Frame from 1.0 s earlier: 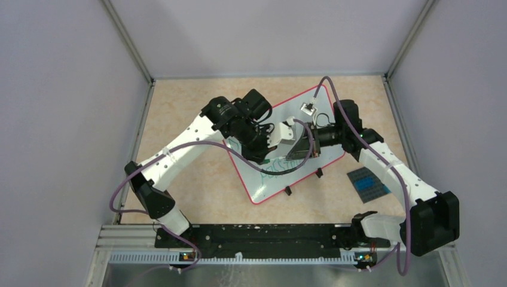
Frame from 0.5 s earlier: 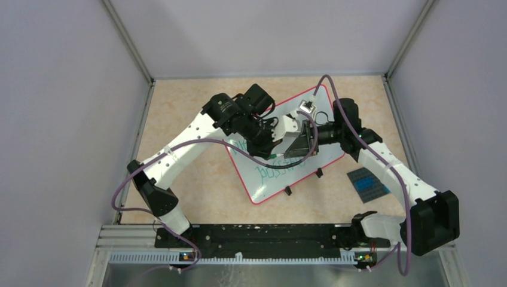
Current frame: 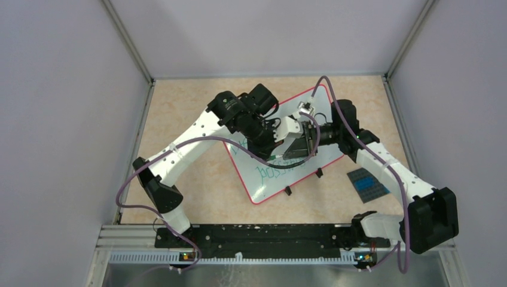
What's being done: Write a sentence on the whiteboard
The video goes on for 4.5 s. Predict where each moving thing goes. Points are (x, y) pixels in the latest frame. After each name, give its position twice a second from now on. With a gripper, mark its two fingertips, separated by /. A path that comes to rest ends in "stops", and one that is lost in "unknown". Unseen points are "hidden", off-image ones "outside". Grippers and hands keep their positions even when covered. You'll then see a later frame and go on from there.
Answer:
white marker with green cap: (286, 154) (286, 155) (286, 157) (288, 151) (266, 111) (187, 103) (184, 150) (188, 164) (196, 166) (196, 166)
robot's left gripper: (268, 159)/(268, 159) (268, 161)/(268, 161) (267, 163)/(267, 163) (272, 158)/(272, 158) (254, 129)/(254, 129) (181, 113)/(181, 113) (182, 161)/(182, 161) (183, 173)/(183, 173) (180, 174)/(187, 175) (167, 126)/(185, 129)
robot's right gripper: (282, 156)/(282, 156) (281, 158)/(281, 158) (280, 160)/(280, 160) (286, 150)/(286, 146) (307, 119)/(310, 112) (338, 104)/(345, 101) (336, 125)/(346, 123) (336, 128)/(346, 125) (336, 130)/(347, 127) (343, 111)/(356, 107)

